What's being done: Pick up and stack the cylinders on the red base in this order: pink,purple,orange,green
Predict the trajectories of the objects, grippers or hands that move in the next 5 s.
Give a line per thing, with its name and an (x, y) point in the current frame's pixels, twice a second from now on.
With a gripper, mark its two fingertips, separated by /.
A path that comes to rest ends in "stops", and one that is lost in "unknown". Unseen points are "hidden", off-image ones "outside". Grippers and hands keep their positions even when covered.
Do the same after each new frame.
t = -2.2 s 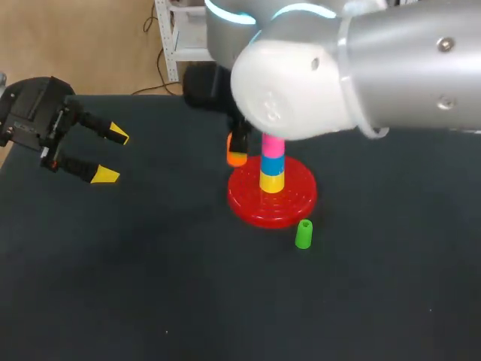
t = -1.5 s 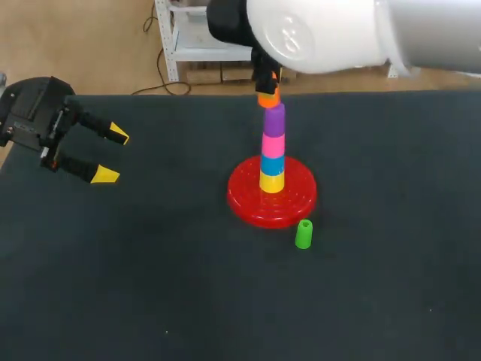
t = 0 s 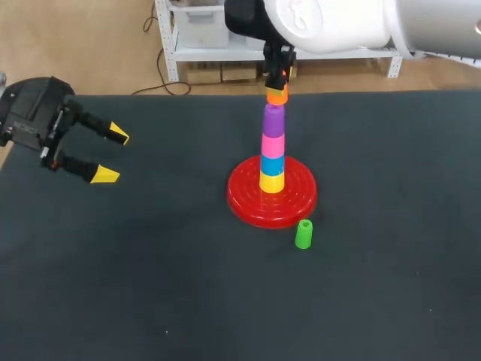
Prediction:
orange cylinder: (277, 86) (276, 90) (275, 93) (275, 95) stops
robot's right gripper: (278, 93)/(283, 80) (277, 99)/(282, 85) (274, 98)/(279, 85) (276, 102)/(281, 90) (277, 102)/(282, 91) (277, 103)/(282, 91) (272, 105)/(279, 87) (267, 98)/(286, 60) (287, 141)/(313, 98) (289, 209)/(314, 171) (290, 230)/(312, 197)

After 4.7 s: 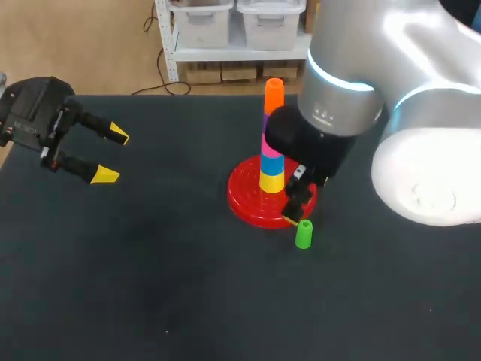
green cylinder: (304, 234) (304, 234) (304, 234) (304, 234) (304, 234) (301, 238) (301, 211) (301, 185) (298, 142) (286, 86) (281, 65)
robot's right gripper: (293, 219)/(317, 183) (288, 234)/(310, 203) (289, 244)/(310, 214) (293, 250)/(314, 220) (293, 248)/(313, 220) (298, 239)/(304, 230) (294, 232)/(300, 223) (293, 195)/(299, 185) (295, 144)/(300, 132) (284, 89)/(288, 76) (279, 66)/(282, 54)

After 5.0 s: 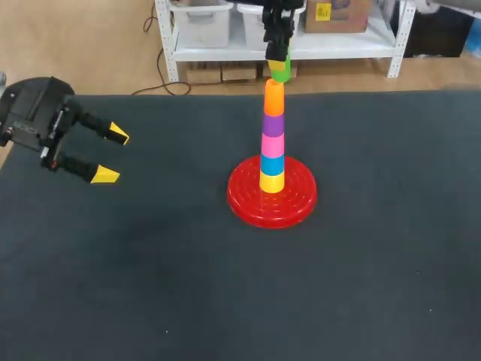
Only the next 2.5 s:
green cylinder: (281, 65) (277, 68) (275, 70) (276, 71) (275, 76) (275, 75)
robot's right gripper: (279, 66)/(282, 54) (273, 69)/(276, 59) (273, 69)/(276, 58) (275, 71)/(277, 61) (274, 78)/(277, 68) (274, 78)/(276, 69)

